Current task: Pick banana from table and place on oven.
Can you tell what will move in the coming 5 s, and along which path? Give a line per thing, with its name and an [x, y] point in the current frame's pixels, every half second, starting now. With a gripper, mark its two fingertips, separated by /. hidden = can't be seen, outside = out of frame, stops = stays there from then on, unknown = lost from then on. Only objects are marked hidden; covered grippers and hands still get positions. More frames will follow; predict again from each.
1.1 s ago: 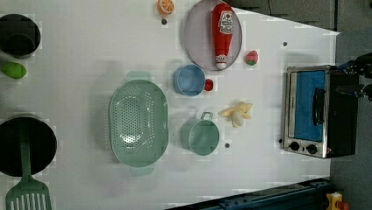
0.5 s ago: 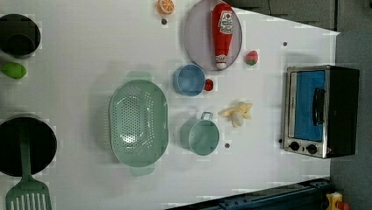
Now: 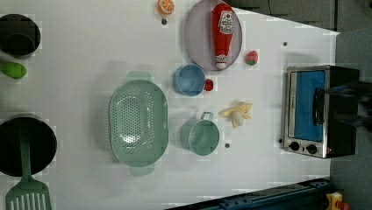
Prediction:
peeled plush banana: [237, 114] [237, 114] [237, 114] [236, 115] [253, 116] [288, 119] [323, 120] [365, 105] [352, 113] [362, 131] [360, 130]
robot gripper: [325, 91]/[335, 117] [254, 108]/[269, 126] [244, 105]/[257, 121] [236, 107]/[247, 119] [250, 109]/[259, 118] [287, 110]/[297, 119] [321, 111]/[332, 120] outside [351, 103]/[360, 111] [357, 122]/[368, 131] outside

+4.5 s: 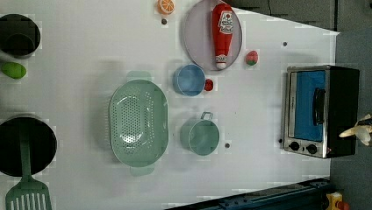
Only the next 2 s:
peeled plush banana: [362, 131] [360, 130] [358, 128] stops

